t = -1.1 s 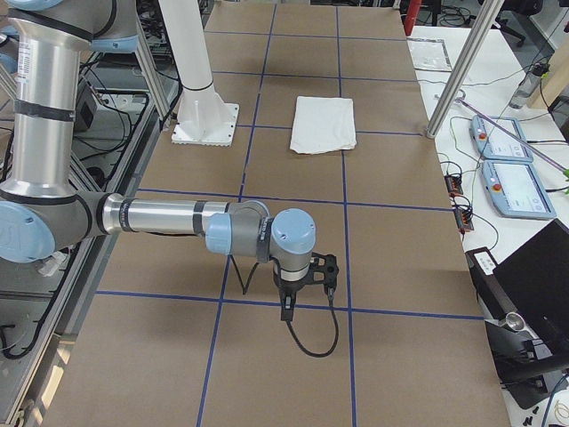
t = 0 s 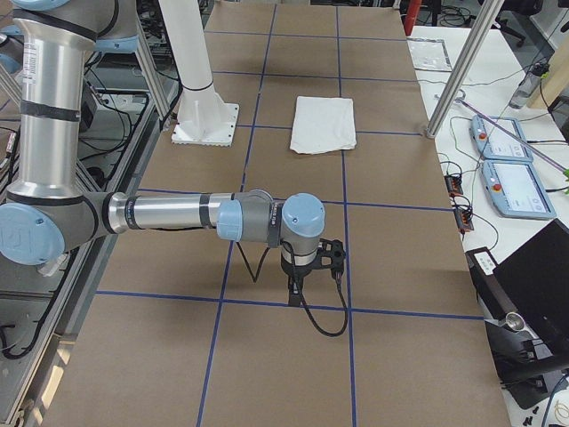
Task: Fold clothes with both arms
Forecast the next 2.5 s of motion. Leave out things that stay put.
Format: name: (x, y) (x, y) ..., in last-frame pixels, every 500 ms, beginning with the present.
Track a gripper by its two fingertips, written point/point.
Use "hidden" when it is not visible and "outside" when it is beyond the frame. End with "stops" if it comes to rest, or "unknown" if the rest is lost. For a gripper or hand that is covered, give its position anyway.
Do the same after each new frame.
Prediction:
robot's right gripper: (295, 270)/(293, 301) (295, 267)/(294, 298) (297, 266)/(296, 297) (297, 265)/(297, 297) (301, 264)/(303, 295) (305, 267)/(308, 298)

